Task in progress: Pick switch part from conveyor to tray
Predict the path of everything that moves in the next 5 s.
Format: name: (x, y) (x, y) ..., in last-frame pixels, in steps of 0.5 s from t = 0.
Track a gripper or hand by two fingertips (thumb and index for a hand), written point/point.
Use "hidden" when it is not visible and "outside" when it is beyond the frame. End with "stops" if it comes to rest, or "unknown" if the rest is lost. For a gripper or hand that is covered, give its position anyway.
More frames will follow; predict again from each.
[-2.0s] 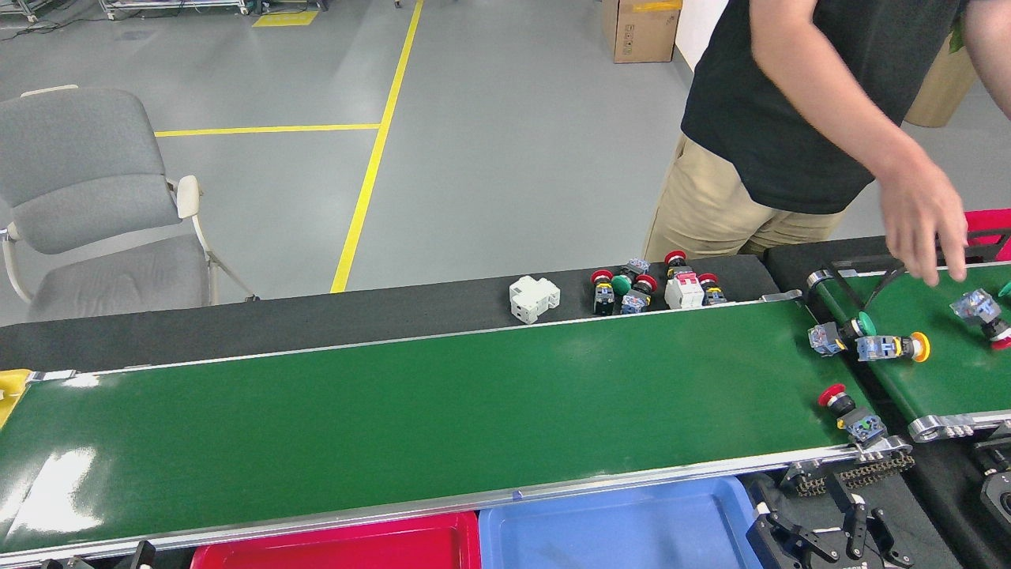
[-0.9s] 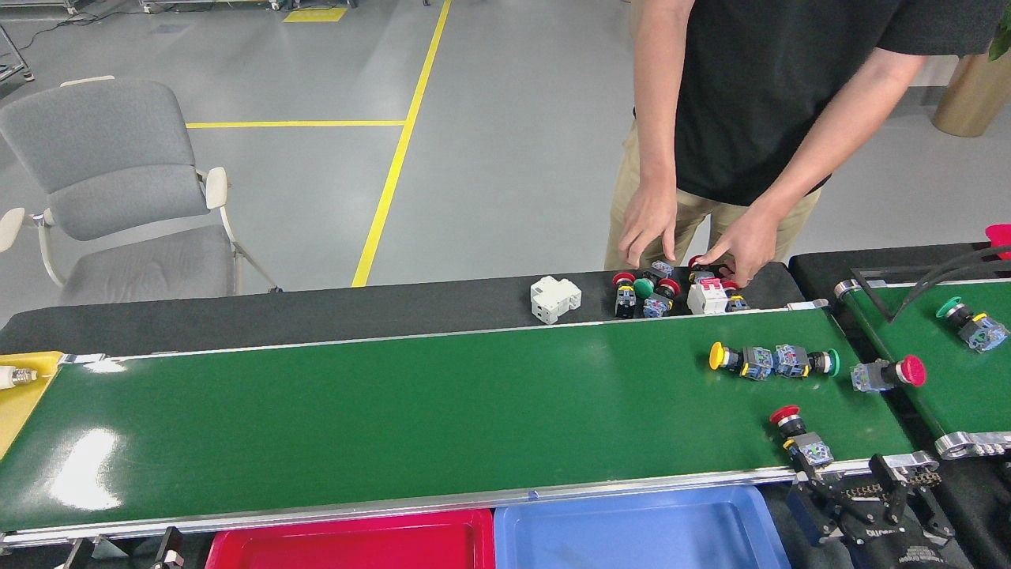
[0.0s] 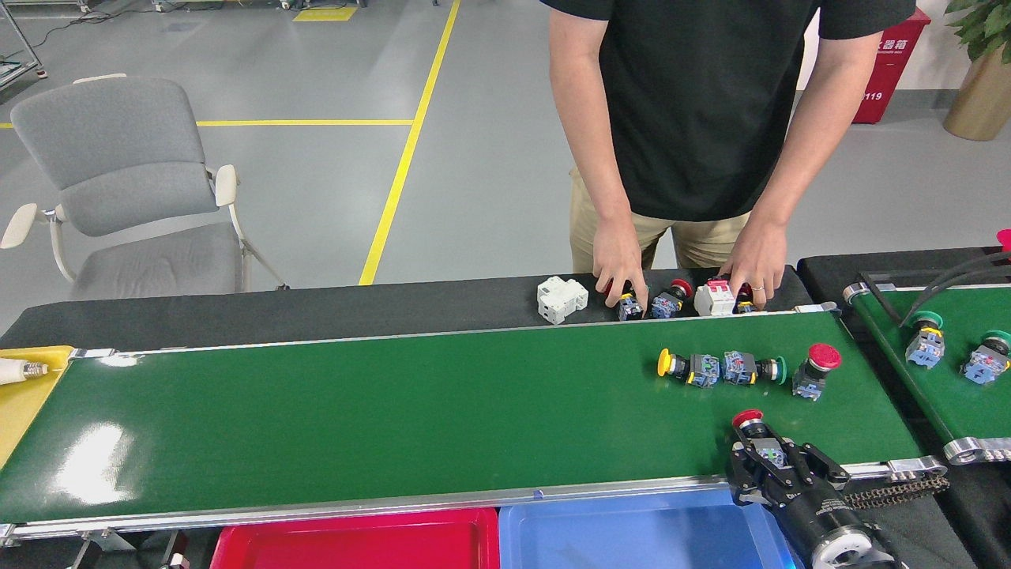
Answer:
red push-button switch: (760, 441) (547, 496) hidden hidden hidden hidden hidden hidden hidden hidden hidden
yellow push-button switch: (689, 367) (655, 370) (625, 373) (570, 373) (539, 376) (510, 378) (482, 380) (445, 382) (392, 389) (362, 390) (352, 392)
green push-button switch: (753, 368) (721, 373) (691, 375) (635, 373) (606, 376) (581, 379) (569, 384) (533, 385) (480, 388) (448, 391) (423, 395)
red push-button switch: (815, 371) (781, 376) (750, 379) (690, 375) (661, 379) (632, 384) (570, 429) (417, 555) hidden hidden hidden
green mushroom-head switch: (926, 340) (858, 349) (819, 351) (763, 345) (736, 350) (708, 353) (679, 356) (641, 357) (588, 358) (557, 360) (529, 363)
green switch with yellow collar: (987, 357) (941, 362) (858, 360) (799, 352) (772, 358) (746, 361) (717, 364) (680, 365) (628, 364) (596, 366) (568, 369)
red push-button switch: (627, 300) (688, 221) (999, 339) (982, 343) (949, 353) (899, 367) (831, 402) (795, 402) (741, 397) (708, 400) (677, 404)
green mushroom-head switch: (633, 288) (686, 255) (993, 315) (990, 302) (962, 314) (936, 324) (918, 345) (872, 371) (817, 381) (786, 387) (758, 391)
red push-button switch: (733, 281) (817, 207) hidden hidden hidden (987, 327) (957, 333) (912, 335) (839, 338) (793, 344) (768, 349)
red push-button switch: (744, 299) (817, 240) hidden hidden hidden hidden hidden (985, 310) (920, 299) (892, 307) (868, 321)
red push-button switch: (670, 299) (675, 300) (676, 300) (654, 297) (661, 297) (664, 299) (668, 299) (663, 298) (646, 292) (701, 256) (815, 194)
white circuit breaker with red lever: (714, 297) (719, 299) (720, 300) (697, 294) (704, 296) (708, 296) (716, 297) hidden hidden (990, 314) (966, 321)
white circuit breaker: (561, 299) (566, 299) (567, 299) (545, 299) (552, 299) (556, 298) (562, 290) (570, 269) (574, 237) (594, 200) (689, 213)
hand on the left: (643, 305)/(613, 305) (700, 226)/(687, 258) (994, 295)/(977, 318) (670, 223)/(657, 234) (673, 260)/(643, 279) (664, 274)/(626, 304) (588, 281)/(562, 310) (595, 264)/(564, 288) (596, 232)/(568, 257) (608, 197)/(590, 221) (808, 218)/(804, 249)
hand on the right: (720, 273)/(733, 297) (810, 202)/(810, 237) outside (840, 226)/(850, 232) (803, 237)/(815, 245) (758, 244)/(767, 259) (700, 284)/(719, 311) outside (786, 234)/(798, 245) (689, 256)/(700, 273) (812, 187)/(806, 221)
robot's left gripper: (99, 547)/(180, 538) (94, 551)/(175, 541) (91, 550)/(173, 539) (93, 540)/(175, 531) (98, 534)/(180, 525) (152, 502)/(228, 499) (207, 461)/(277, 466) (279, 410)/(345, 430) (323, 411)/(385, 425) (327, 398)/(386, 407) (333, 388)/(369, 391)
robot's right gripper: (752, 432)/(749, 432) (547, 481)/(538, 493) (492, 479)/(450, 544) (835, 489)/(769, 481) (707, 410)/(645, 418) (641, 382)/(621, 385) (566, 413)/(562, 414) (447, 508)/outside (756, 494)/(689, 503) (771, 433)/(705, 432) (687, 408)/(669, 409)

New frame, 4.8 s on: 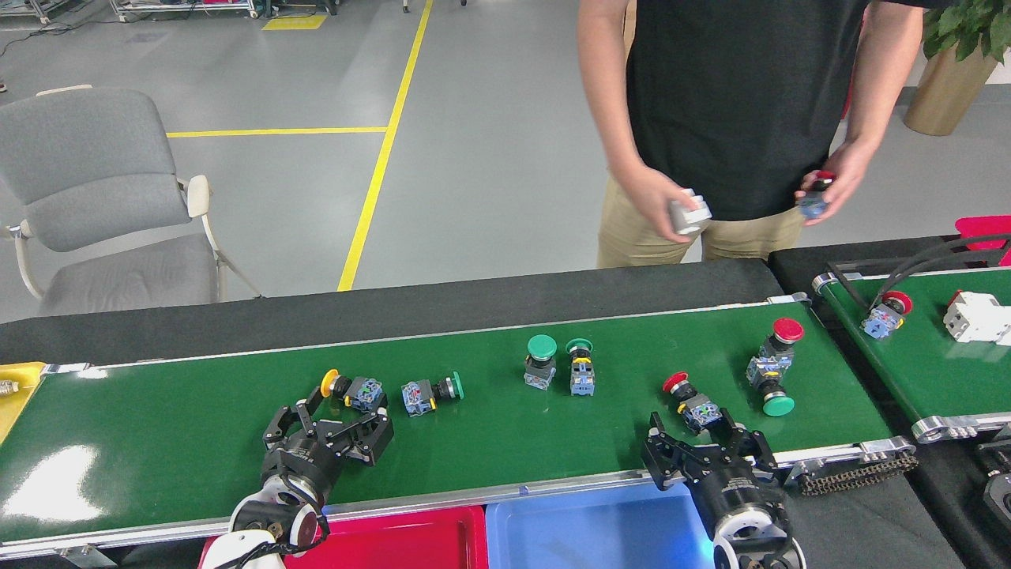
yellow push-button switch: (352, 390) (351, 393) (386, 509) (379, 563) hidden (365, 567) (364, 566) (366, 567) hidden hidden hidden
green push-button switch: (431, 394) (413, 397) (406, 414) (377, 421) (335, 427) (298, 428) (266, 427) (288, 462) (349, 507) (407, 543) (410, 540)
green mushroom-head switch: (540, 362) (514, 365) (493, 367) (463, 369) (423, 374) (388, 375) (354, 376) (324, 377) (281, 382) (238, 388) (210, 389)
green switch with yellow collar: (580, 368) (554, 371) (534, 375) (505, 377) (465, 380) (431, 382) (398, 384) (368, 384) (327, 389) (286, 394) (259, 393)
red push-button switch: (692, 401) (658, 407) (525, 484) hidden hidden hidden hidden hidden hidden hidden hidden
green mushroom-head switch: (769, 389) (745, 393) (726, 402) (697, 407) (657, 408) (620, 409) (593, 407) (535, 440) hidden hidden hidden
red push-button switch: (779, 348) (755, 352) (740, 360) (713, 363) (675, 364) (639, 365) (606, 366) (586, 367) (548, 370) (507, 373) (477, 375)
red push-button switch: (886, 315) (846, 329) (825, 340) (800, 345) (762, 345) (727, 347) (695, 349) (667, 351) (629, 352) (589, 354) (560, 356)
red push-button switch: (815, 194) hidden (1008, 351) hidden (1008, 338) (991, 332) (952, 332) (922, 339) (844, 335) (765, 329) (738, 331)
white circuit breaker with red lever: (979, 318) (949, 324) (936, 343) (904, 361) (846, 371) (808, 375) (773, 377) (745, 380) (706, 382) (666, 383) (636, 385)
white circuit breaker: (689, 213) hidden hidden (992, 356) (959, 353) (900, 364) (861, 375) (836, 381) (798, 382) (759, 383) (729, 385)
hand on the left: (697, 205)/(687, 240) (948, 234)/(950, 261) (716, 236)/(709, 250) (678, 243)/(664, 256) (679, 245)/(666, 257) (676, 246)/(662, 258) (677, 249)/(663, 262) (685, 251)/(672, 262) (678, 251)/(665, 262) (668, 250)/(655, 263) (670, 253)/(657, 266)
hand on the right: (812, 187)/(806, 221) outside (866, 226)/(862, 237) (854, 236)/(862, 239) (837, 247)/(851, 246) (839, 243)/(845, 252) (842, 246)/(851, 255) (846, 252)/(858, 259) (837, 250)/(849, 256) stops
robot's left gripper: (324, 393)/(383, 401) (342, 396)/(359, 398) (363, 532)/outside (224, 519)/(292, 537) (199, 514)/(268, 538) (251, 437)/(308, 463) (253, 416)/(300, 427) (295, 452)/(297, 453) (294, 503)/(349, 540) (139, 511)/(213, 517) (150, 420)/(218, 423)
robot's right gripper: (718, 413)/(659, 416) (660, 411)/(657, 412) (550, 470)/(514, 509) (522, 482)/(474, 541) (798, 499)/(731, 492) (669, 418)/(605, 426) (600, 403)/(584, 405) (540, 424)/(535, 427) (476, 493)/(429, 559) (785, 497)/(713, 493) (675, 413)/(610, 423)

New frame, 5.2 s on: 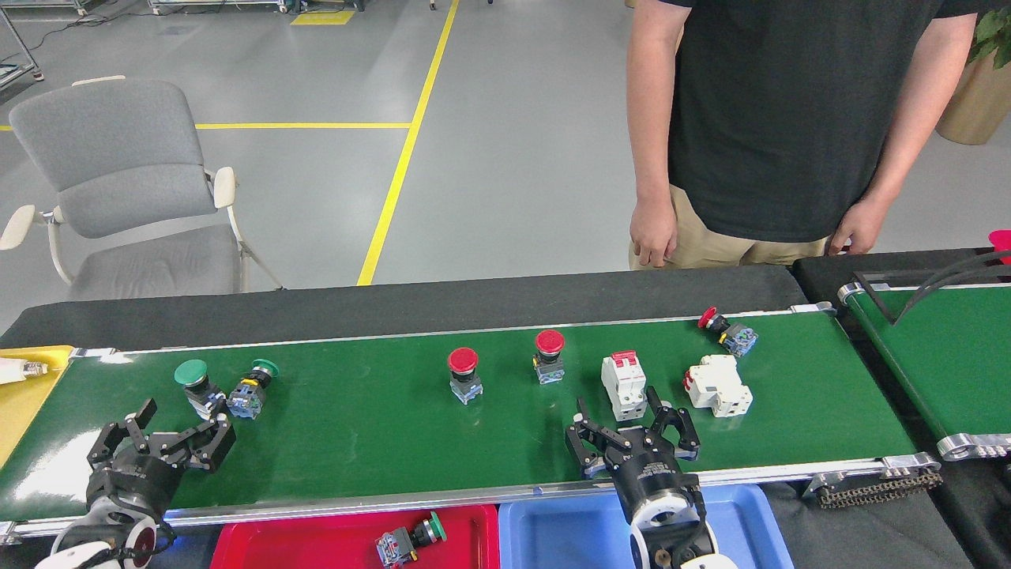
green mushroom-head switch: (199, 389) (146, 398) (159, 441) (252, 540) (291, 562) (299, 559) (300, 557) (282, 563) (283, 565) (273, 560) (266, 558)
green switch with yellow collar: (251, 390) (221, 378) (192, 382) (170, 380) (149, 376) (130, 369) (106, 366) (33, 390) hidden hidden hidden
red push-button switch: (464, 375) (416, 378) (380, 384) (355, 385) (329, 384) (304, 382) (274, 381) (211, 397) (210, 419) hidden (360, 566)
red push-button switch: (548, 356) (500, 357) (467, 362) (443, 364) (418, 365) (392, 364) (364, 364) (303, 375) (264, 379) (230, 383) (197, 386)
red push-button switch: (727, 332) (680, 327) (650, 332) (631, 336) (610, 340) (586, 343) (558, 343) (503, 345) (469, 348) (438, 352) (409, 355)
white circuit breaker with red lever: (624, 386) (586, 378) (680, 483) (738, 540) (758, 554) (759, 555) (758, 554) (742, 544) stops
white circuit breaker: (717, 386) (668, 381) (634, 386) (612, 392) (587, 396) (555, 392) (531, 388) (583, 461) hidden hidden hidden
hand on the left: (671, 254)/(657, 267) (653, 251)/(641, 263) (649, 251)/(637, 262) (662, 251)/(649, 264) (675, 254)/(661, 266) (685, 257)/(672, 268) (687, 258)/(675, 269) (660, 252)/(647, 263) stops
hand on the right: (831, 250)/(842, 256) (810, 244)/(822, 249) (806, 242)/(818, 248) (820, 247)/(832, 252) (835, 252)/(848, 258) (848, 256)/(861, 262) (851, 258)/(864, 262) (816, 246)/(829, 251) stops
robot's left gripper: (156, 405)/(222, 406) (153, 393)/(190, 388) (194, 423)/(198, 424) (264, 513)/(317, 558) (199, 497)/(261, 529) (175, 464)/(246, 479) (234, 404)/(295, 408) (202, 409)/(258, 403) (202, 405)/(205, 405) (269, 524)/(322, 566) (100, 530)/(179, 529)
robot's right gripper: (647, 391)/(584, 400) (586, 372)/(584, 372) (716, 474)/(658, 499) (770, 468)/(702, 476) (641, 419)/(579, 442) (582, 387)/(525, 410) (524, 388)/(521, 390) (591, 429)/(576, 441) (711, 433)/(649, 459) (856, 474)/(782, 474) (879, 459)/(804, 462)

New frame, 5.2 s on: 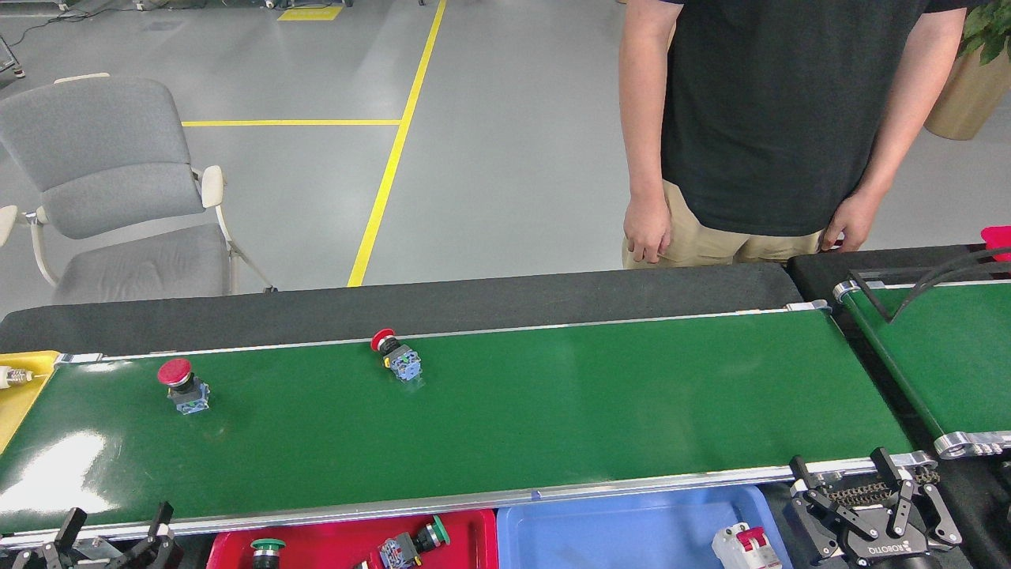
green push-button switch: (412, 544) (405, 545) (396, 548) (408, 545) (442, 536) (441, 536) (436, 537) (415, 543) (380, 554) (369, 558) (378, 556)
green mushroom-head switch: (267, 558) (256, 561) (245, 564) (258, 559) (295, 545) (294, 546) (289, 550) (268, 557) (235, 567) hidden hidden
red push-button switch: (183, 386) (134, 397) (99, 407) (141, 416) (283, 445) (388, 534) (366, 526) (352, 530) (310, 550) (294, 556) (306, 552)
red push-button switch: (397, 356) (351, 361) (303, 370) (287, 368) (308, 351) (275, 350) (232, 354) (168, 372) (60, 416) (17, 431) (79, 443)
white circuit breaker with red lever: (746, 552) (735, 546) (724, 542) (736, 547) (774, 563) (773, 562) (766, 559) (749, 552) (706, 534) (689, 527) (701, 532)
hand on the left: (665, 250)/(652, 262) (653, 249)/(640, 260) (635, 247)/(624, 258) (652, 250)/(640, 262) (708, 259)/(694, 270) (709, 259)/(695, 270) (700, 256)/(685, 267) (669, 249)/(656, 262) (607, 243)/(596, 256) (581, 240)/(570, 252) (597, 241)/(586, 253)
hand on the right: (823, 247)/(836, 253) (807, 242)/(820, 248) (788, 237)/(801, 242) (809, 244)/(821, 249) (875, 264)/(887, 271) (877, 263)/(890, 271) (865, 259)/(878, 267) (828, 247)/(841, 254) (755, 229)/(767, 234) (725, 221)/(736, 226) (744, 226)/(755, 231)
robot's left gripper: (85, 509)/(166, 505) (76, 418)/(147, 409) (70, 401)/(116, 390) (103, 411)/(115, 409) (325, 442)/(364, 486) (320, 449)/(375, 492) (136, 458)/(211, 464) (119, 397)/(188, 392) (26, 449)/(103, 429) outside/(31, 423) (125, 375)/(134, 374)
robot's right gripper: (878, 452)/(802, 459) (844, 458)/(772, 467) (809, 476)/(741, 489) (815, 476)/(746, 489) (897, 482)/(820, 483) (888, 483)/(811, 484) (890, 500)/(812, 501) (881, 499)/(805, 502) (855, 494)/(784, 505) (841, 472)/(772, 488) (864, 475)/(793, 488)

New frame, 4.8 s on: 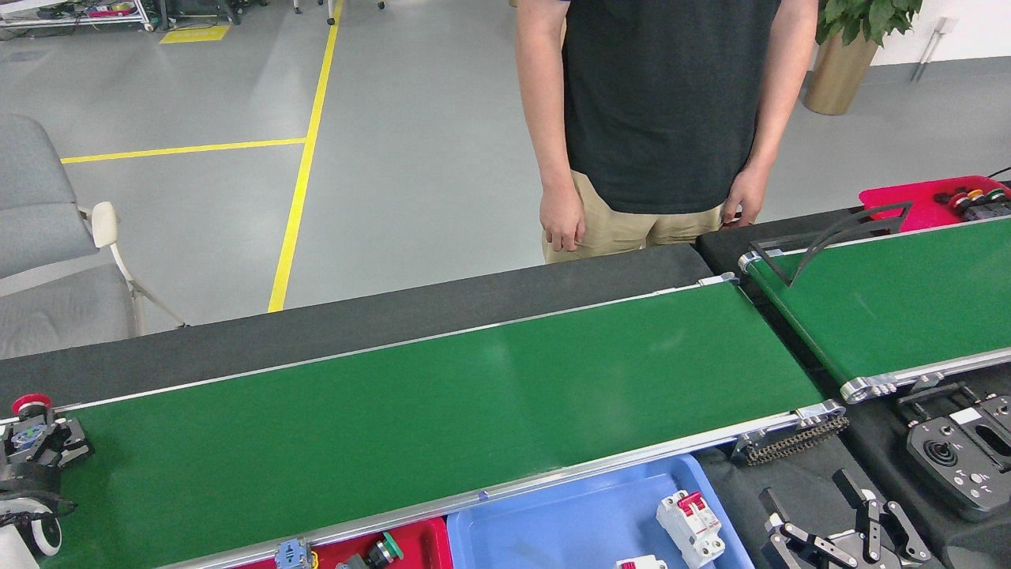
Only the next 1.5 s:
green push-button switch: (370, 558) (389, 553) (409, 547) (428, 542)
red push-button switch: (295, 556) (319, 546) (342, 535) (365, 525)
red push-button switch: (28, 422) (143, 469) (258, 516) (373, 563)
white circuit breaker with red lever: (690, 528) (714, 538) (737, 548) (760, 558)
hand on the left: (581, 239)/(570, 251) (617, 243)/(605, 256) (653, 248)/(640, 261) (689, 253)/(675, 266)
hand on the right: (725, 221)/(736, 226) (767, 232)/(779, 238) (809, 243)/(822, 250) (851, 254)/(864, 262)
robot's left gripper: (29, 424)/(39, 421) (293, 440)/(322, 462) (308, 503)/(359, 556) (32, 567)/(120, 563)
robot's right gripper: (840, 473)/(772, 489) (918, 497)/(840, 499) (917, 532)/(839, 534) (915, 530)/(838, 532)

